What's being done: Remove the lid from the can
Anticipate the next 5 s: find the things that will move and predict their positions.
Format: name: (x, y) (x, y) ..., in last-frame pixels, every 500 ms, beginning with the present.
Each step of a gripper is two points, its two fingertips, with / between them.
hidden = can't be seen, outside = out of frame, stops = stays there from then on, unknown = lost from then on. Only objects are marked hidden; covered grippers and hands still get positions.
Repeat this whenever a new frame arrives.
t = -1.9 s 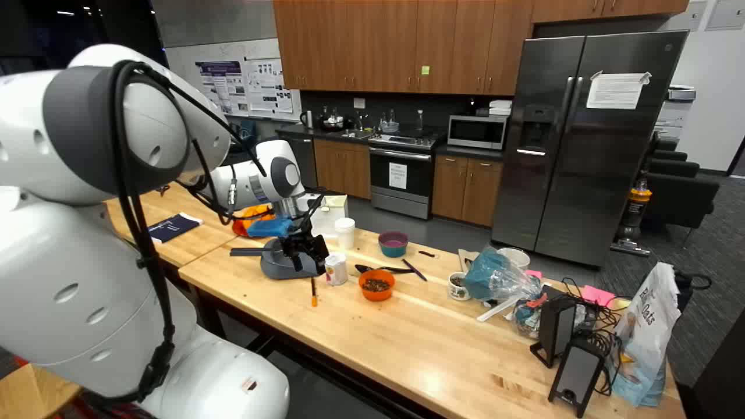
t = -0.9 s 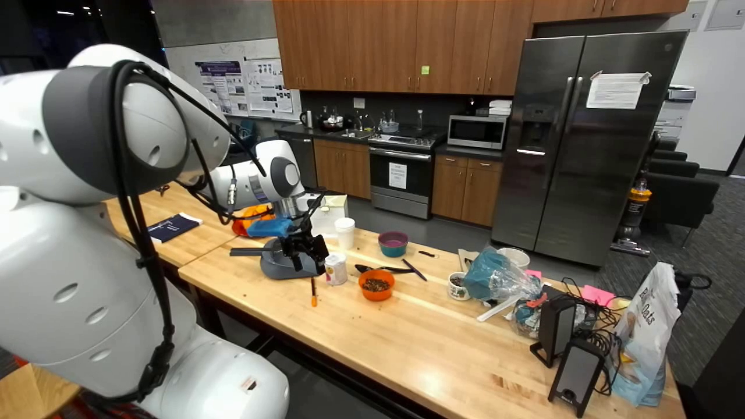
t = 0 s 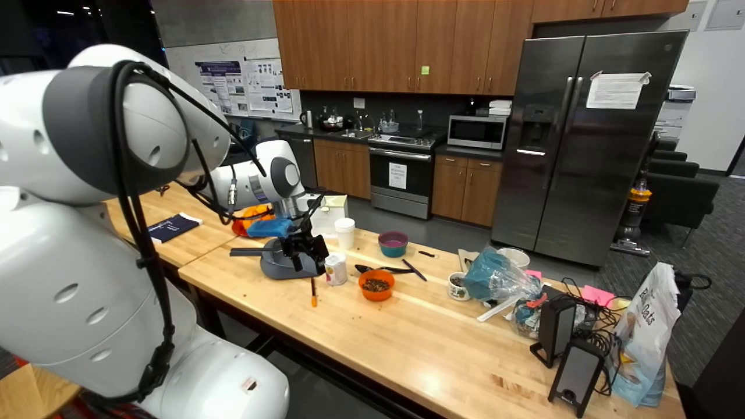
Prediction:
clear plastic lid: (334, 258) (334, 258) (334, 258) (334, 258) (334, 258) (334, 258) (334, 258) (334, 258) (333, 257) (328, 250) (325, 242)
gripper: (323, 274)/(301, 271) (325, 276)/(303, 273) (342, 276)/(321, 268) (342, 278)/(323, 265) (347, 272)/(329, 259) (353, 269)/(336, 256) (352, 270)/(335, 258) (348, 267)/(340, 261) (348, 262)/(347, 261) (342, 253)/(341, 253) (335, 241)/(334, 240)

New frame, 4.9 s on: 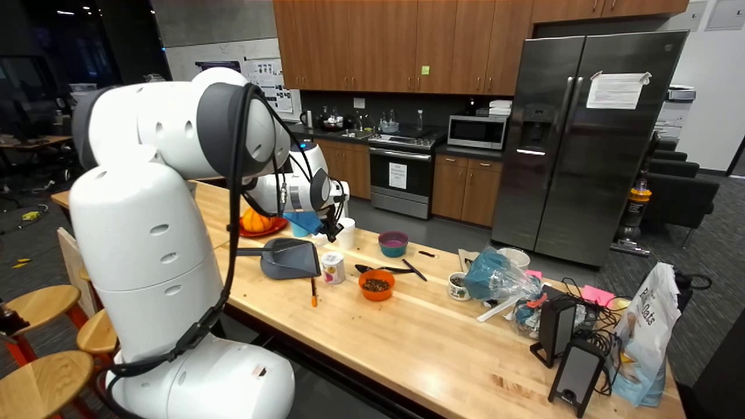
clear plastic lid: (320, 239) (338, 253) (358, 294) (378, 333) (396, 352) (413, 371) (429, 374) (442, 372) (450, 375) (458, 377) (458, 377)
gripper: (334, 241)/(333, 240) (351, 252)/(350, 251) (371, 289)/(370, 288) (385, 320)/(385, 318) (405, 336)/(405, 335) (419, 352)/(419, 350) (434, 352)/(434, 350) (454, 344)/(454, 342) (484, 348)/(483, 344) (481, 351)/(472, 332) (413, 326)/(395, 303)

